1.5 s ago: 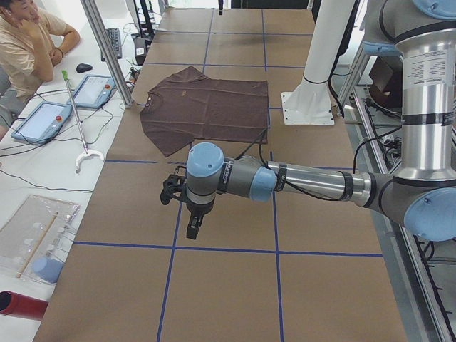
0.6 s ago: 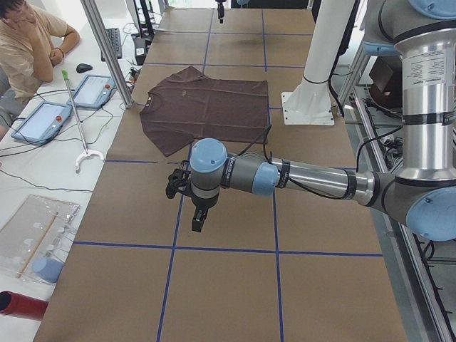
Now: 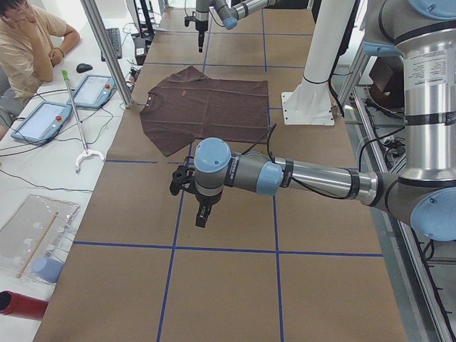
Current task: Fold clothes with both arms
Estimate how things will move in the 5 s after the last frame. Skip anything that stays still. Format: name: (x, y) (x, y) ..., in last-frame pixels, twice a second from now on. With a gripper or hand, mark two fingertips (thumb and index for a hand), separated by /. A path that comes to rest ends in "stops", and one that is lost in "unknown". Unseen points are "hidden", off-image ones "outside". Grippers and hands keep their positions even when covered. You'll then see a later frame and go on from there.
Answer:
hand on the right: (51, 54)/(51, 61) (51, 54)/(51, 61) (51, 54)/(51, 61) (51, 54)/(51, 61) (51, 54)/(51, 61) (51, 54)/(51, 61) (51, 54)/(51, 61) (51, 54)/(51, 61) (51, 54)/(51, 61) (51, 54)/(51, 61) (53, 43)/(54, 49)
robot's left gripper: (202, 223)/(210, 199) (203, 218)/(211, 194) (203, 216)/(212, 193) (203, 216)/(212, 192) (203, 216)/(212, 192) (204, 216)/(212, 192) (203, 214)/(212, 190) (204, 212)/(213, 189) (204, 210)/(213, 186) (202, 187)/(209, 165) (190, 158)/(195, 139)
robot's right gripper: (202, 52)/(203, 46) (187, 64)/(191, 58) (187, 67)/(191, 61) (189, 69)/(192, 64) (190, 68)/(192, 65) (191, 68)/(191, 68) (188, 69)/(188, 69) (182, 78)/(182, 78) (179, 84)/(179, 84) (177, 87)/(181, 83) (188, 75)/(194, 73)

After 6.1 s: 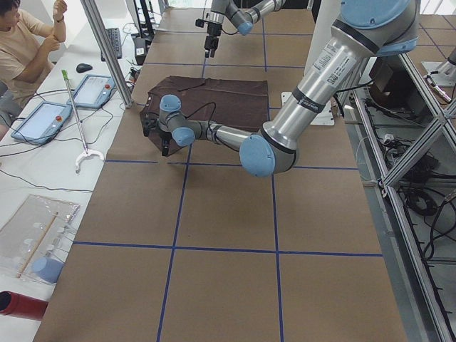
hand on the left: (53, 36)/(58, 41) (54, 37)/(59, 41) (54, 37)/(60, 41) (54, 36)/(60, 40) (53, 35)/(59, 39) (53, 35)/(58, 40) (52, 36)/(58, 40) (51, 36)/(57, 40) (50, 37)/(56, 40) (47, 37)/(53, 39) (42, 34)/(47, 36)
hand on the right: (58, 1)/(63, 2) (63, 2)/(68, 2) (67, 3)/(72, 3) (68, 3)/(73, 2) (67, 2)/(72, 1) (66, 2)/(71, 1) (65, 1)/(70, 1) (65, 1)/(70, 1) (64, 1)/(69, 1) (63, 1)/(68, 1) (60, 1)/(66, 0)
robot's left gripper: (164, 155)/(165, 141) (163, 157)/(164, 146) (165, 159)/(165, 149) (165, 155)/(166, 150) (166, 141)/(166, 141) (169, 127)/(169, 127) (167, 122)/(167, 122) (180, 116)/(179, 108) (204, 111)/(203, 99) (209, 112)/(208, 100) (210, 112)/(208, 99)
robot's right gripper: (207, 59)/(212, 58) (207, 58)/(212, 58) (207, 58)/(212, 58) (207, 58)/(211, 58) (206, 58)/(211, 58) (204, 57)/(209, 56) (203, 57)/(208, 56) (204, 58)/(210, 58) (230, 75)/(234, 73) (252, 83)/(257, 78) (262, 84)/(267, 79)

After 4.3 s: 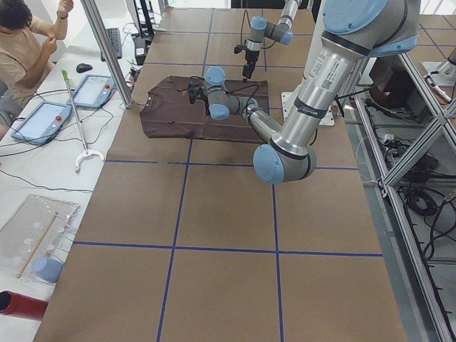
hand on the left: (50, 38)/(56, 40) (44, 35)/(50, 37) (39, 33)/(44, 35) (41, 33)/(47, 35) (44, 33)/(49, 36) (44, 32)/(50, 34) stops
robot's left gripper: (207, 113)/(206, 100) (210, 112)/(208, 99) (210, 112)/(208, 99) (210, 113)/(208, 99) (210, 113)/(208, 100) (221, 116)/(217, 101) (252, 137)/(246, 125) (263, 147)/(257, 137) (265, 146)/(261, 139) (264, 141)/(264, 141) (276, 125)/(275, 125)
robot's right gripper: (245, 83)/(249, 79) (259, 83)/(264, 79) (263, 84)/(267, 80) (263, 85)/(267, 81) (266, 84)/(266, 83) (265, 81)/(265, 81) (265, 80)/(265, 80) (265, 80)/(265, 80) (265, 79)/(265, 79) (265, 79)/(265, 79) (271, 71)/(271, 71)

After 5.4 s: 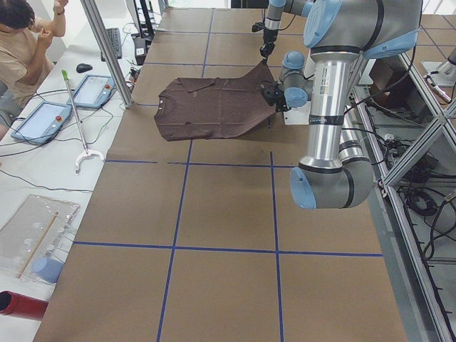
dark brown T-shirt: (214, 106) (205, 107) (198, 108) (195, 108) stops
hand on the left: (43, 28)/(50, 31) (47, 32)/(54, 37) (51, 35)/(58, 41) (54, 38)/(61, 43) (58, 41)/(64, 45) (56, 39)/(62, 43) (52, 37)/(59, 41) (49, 35)/(56, 40) (28, 20)/(31, 20) (6, 7)/(4, 2) (4, 24)/(1, 18)
hand on the right: (58, 0)/(64, 0) (59, 0)/(65, 0) (57, 6)/(62, 7) (49, 22)/(52, 26) (40, 39)/(42, 46) (40, 40)/(39, 46) (40, 38)/(37, 43) (41, 37)/(35, 40) (38, 46)/(34, 51) (34, 56)/(30, 63) (20, 61)/(9, 63)
robot's left gripper: (276, 111)/(276, 111) (231, 113)/(231, 113) (196, 119)/(196, 119) (177, 121)/(177, 121) (172, 130)/(172, 130) (171, 130)/(171, 128) (172, 127)/(171, 122) (176, 128)/(175, 122) (177, 124)/(176, 118) stops
robot's right gripper: (264, 65)/(265, 65) (229, 69)/(229, 69) (198, 70)/(198, 70) (182, 69)/(182, 69) (178, 71)/(178, 71) (177, 75)/(178, 75) (182, 73)/(187, 71) (204, 72)/(211, 69) (211, 75)/(218, 72) (215, 79)/(221, 75) (218, 79)/(220, 78)

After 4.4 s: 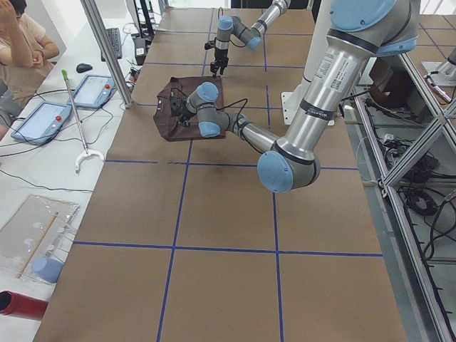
dark brown T-shirt: (191, 108) (191, 108) (201, 102) (218, 98) (241, 95) stops
hand on the left: (6, 4)/(4, 0) (4, 22)/(2, 16) outside outside outside outside outside outside outside outside (31, 12)/(41, 12)
hand on the right: (36, 56)/(33, 63) (21, 61)/(12, 63) (23, 57)/(13, 60) (24, 55)/(13, 58) (21, 55)/(9, 58) (21, 55)/(9, 58) (21, 55)/(9, 58) (20, 55)/(9, 58) (27, 49)/(21, 49) (37, 41)/(37, 39) (46, 33)/(53, 29)
robot's left gripper: (177, 122)/(177, 116) (177, 121)/(177, 115) (177, 120)/(177, 114) (179, 116)/(179, 110) (195, 113)/(194, 107) (226, 116)/(223, 107) (243, 125)/(239, 117) (245, 128)/(242, 121) (244, 129)/(241, 122) (243, 129)/(241, 124) (241, 126)/(241, 125)
robot's right gripper: (214, 78)/(221, 75) (218, 79)/(220, 78) (224, 73)/(224, 73) (260, 68)/(260, 68) (284, 71)/(285, 71) (275, 69)/(278, 66) (255, 61)/(262, 58) stops

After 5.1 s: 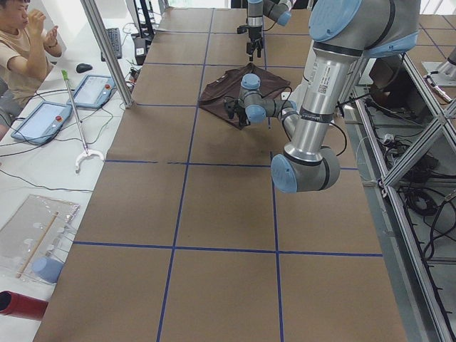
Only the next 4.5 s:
dark brown T-shirt: (243, 94) (243, 94) (243, 94) (243, 94) (243, 94) (238, 96) (230, 100) (217, 107) (206, 112) (206, 112)
hand on the left: (31, 12)/(41, 12) (29, 16)/(38, 15) (32, 19)/(41, 16) (37, 20)/(47, 18) (42, 21)/(53, 19) (45, 21)/(56, 21) (49, 21)/(62, 23) (43, 19)/(55, 18) (37, 17)/(48, 13) (38, 19)/(48, 16)
hand on the right: (48, 31)/(57, 26) (38, 23)/(36, 18) (38, 21)/(33, 16) (45, 23)/(41, 18) (51, 25)/(47, 19) (52, 25)/(48, 19) (53, 26)/(51, 19) (50, 24)/(46, 18) (46, 22)/(41, 18) (47, 23)/(42, 18)
robot's left gripper: (240, 125)/(240, 125) (234, 124)/(234, 124) (240, 129)/(237, 122) (241, 130)/(238, 123) (241, 129)/(239, 124) (238, 126)/(238, 126) (211, 123)/(211, 122) (172, 118)/(172, 118) (163, 120)/(162, 114) (181, 124)/(179, 116)
robot's right gripper: (252, 62)/(259, 59) (251, 63)/(259, 59) (251, 63)/(259, 59) (251, 63)/(259, 59) (251, 63)/(259, 59) (251, 63)/(259, 59) (249, 63)/(256, 60) (243, 63)/(251, 61) (237, 71)/(245, 69) (238, 89)/(242, 83)

